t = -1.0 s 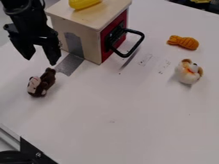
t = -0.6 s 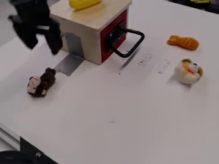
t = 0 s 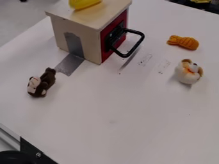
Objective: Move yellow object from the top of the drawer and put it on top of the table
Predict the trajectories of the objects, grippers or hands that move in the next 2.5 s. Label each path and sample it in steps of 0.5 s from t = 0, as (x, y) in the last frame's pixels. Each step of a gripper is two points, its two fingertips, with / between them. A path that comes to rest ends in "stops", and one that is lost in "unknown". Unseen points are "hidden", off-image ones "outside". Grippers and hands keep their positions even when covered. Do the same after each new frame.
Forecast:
yellow toy corn: (86, 1) (86, 1) (86, 13) (88, 43) (89, 73) (90, 97)
black robot gripper: outside outside (82, 12)/(97, 18) (84, 41)/(100, 49) (86, 70)/(102, 79) (87, 93)/(104, 103)

